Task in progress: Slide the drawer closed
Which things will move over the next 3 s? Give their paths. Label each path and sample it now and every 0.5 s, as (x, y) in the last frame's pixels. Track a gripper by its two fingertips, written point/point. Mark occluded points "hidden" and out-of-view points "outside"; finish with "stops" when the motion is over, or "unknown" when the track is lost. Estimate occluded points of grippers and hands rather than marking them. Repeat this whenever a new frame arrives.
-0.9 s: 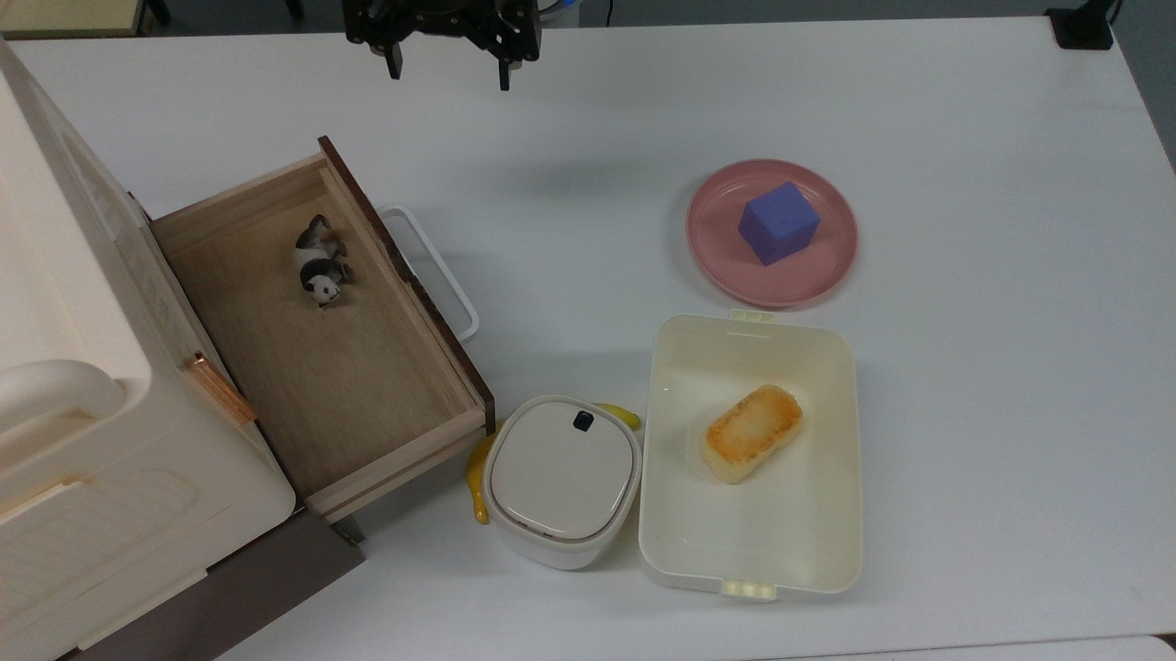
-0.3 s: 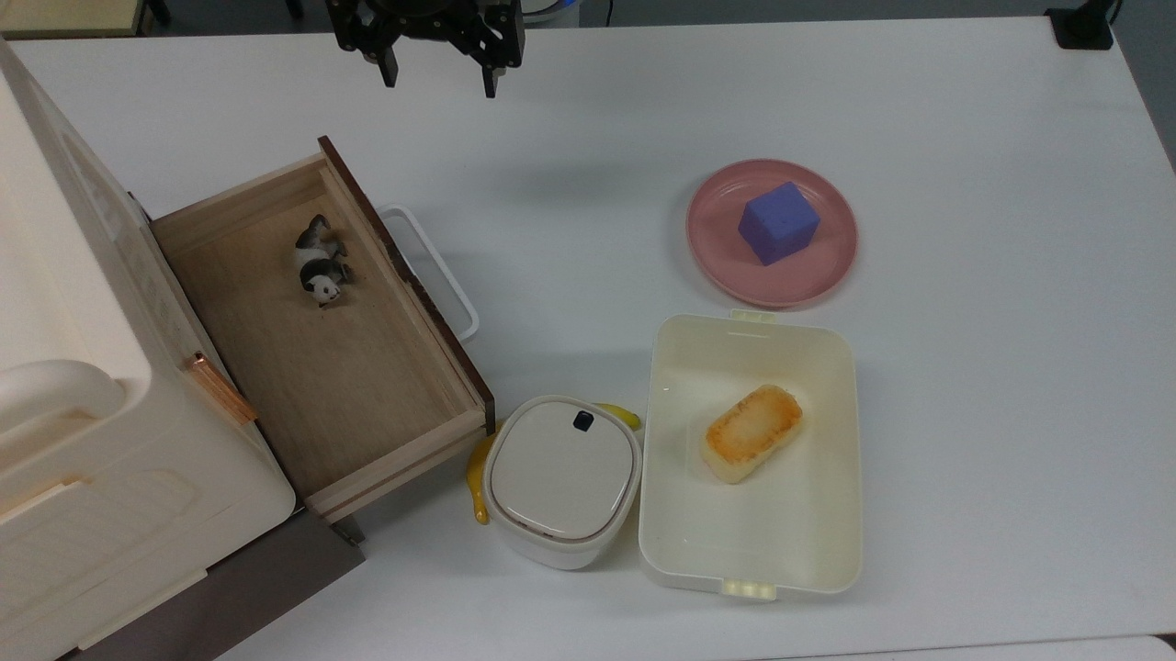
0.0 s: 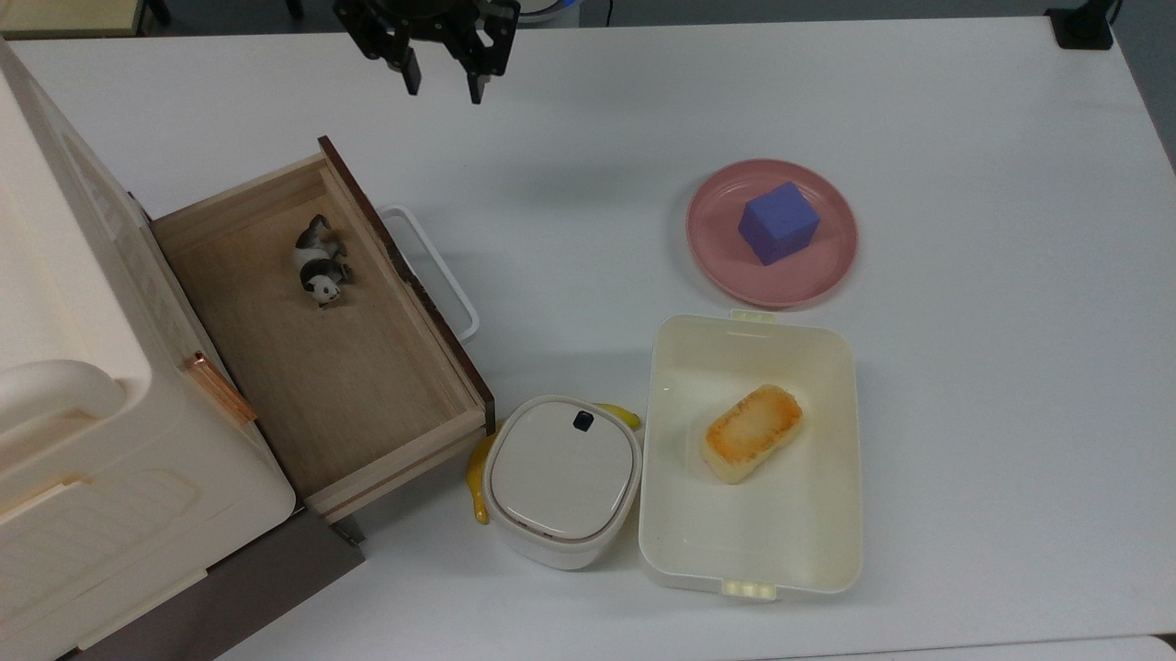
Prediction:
wooden drawer with white handle: (325, 329) (325, 329) (314, 329) (219, 368) (153, 396) stops
gripper: (419, 89)/(475, 97) (455, 184)/(458, 185) (448, 274)/(449, 275) (341, 312)/(343, 314) (270, 322)/(274, 329) (344, 209)/(393, 233) (360, 120)/(460, 127)

